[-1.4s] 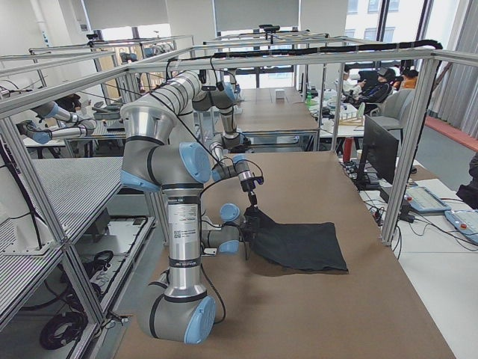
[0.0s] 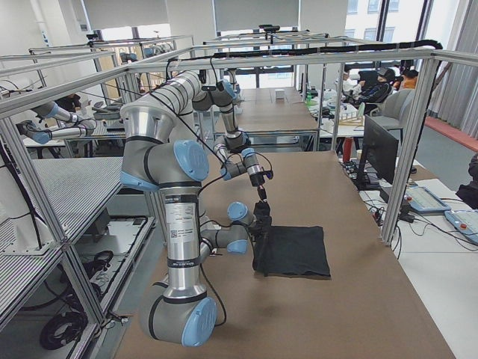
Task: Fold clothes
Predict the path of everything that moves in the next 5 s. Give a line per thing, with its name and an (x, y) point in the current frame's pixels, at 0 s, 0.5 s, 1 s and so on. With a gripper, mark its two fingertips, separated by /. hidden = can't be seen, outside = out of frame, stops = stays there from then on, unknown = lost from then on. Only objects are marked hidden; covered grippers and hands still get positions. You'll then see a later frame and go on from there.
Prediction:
black garment: (290, 246) (294, 247) (299, 247) (300, 248) stops
left gripper: (263, 234)/(261, 233) (275, 237)/(273, 236) (287, 240)/(285, 239) (293, 240)/(290, 239) (295, 237)/(290, 237) (297, 235)/(290, 235) (304, 239)/(297, 240) (312, 245)/(307, 247) (332, 265)/(327, 269) (354, 287)/(349, 293) (375, 309)/(370, 316)
right gripper: (263, 201)/(265, 200) (279, 204)/(281, 203) (294, 207)/(297, 206) (303, 204)/(306, 203) (307, 197)/(311, 196) (311, 190)/(317, 189) (312, 183)/(318, 182) (311, 176)/(317, 175) (311, 172)/(317, 172) (312, 168)/(318, 169) (313, 164)/(318, 166)

